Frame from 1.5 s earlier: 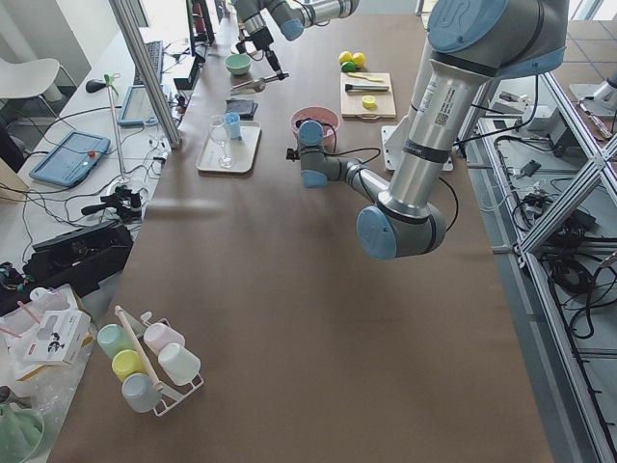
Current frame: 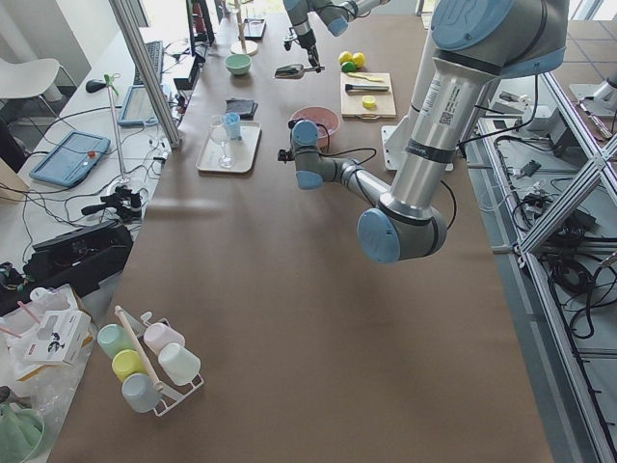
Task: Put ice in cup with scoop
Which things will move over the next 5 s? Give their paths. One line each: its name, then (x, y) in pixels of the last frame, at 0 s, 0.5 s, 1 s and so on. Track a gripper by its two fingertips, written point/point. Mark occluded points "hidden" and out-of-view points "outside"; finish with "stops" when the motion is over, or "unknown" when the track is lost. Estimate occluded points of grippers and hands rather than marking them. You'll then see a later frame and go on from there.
metal scoop: (295, 71) (298, 78) (302, 84) stops
robot's left gripper: (285, 161)/(308, 162) (282, 161)/(305, 162) (282, 158)/(304, 160) (277, 160)/(299, 162) (261, 171)/(285, 171) (238, 195)/(264, 193) (231, 230)/(257, 221) (236, 270)/(261, 253) (260, 305)/(278, 277) (275, 328)/(286, 295) (279, 328)/(287, 294)
robot's right gripper: (319, 75)/(319, 73) (320, 87)/(320, 85) (324, 90)/(325, 88) (327, 91)/(327, 89) (326, 93)/(327, 89) (324, 93)/(325, 85) (318, 87)/(318, 79) (310, 65)/(309, 58) (309, 39)/(309, 30) (313, 24)/(313, 15) (314, 21)/(314, 13)

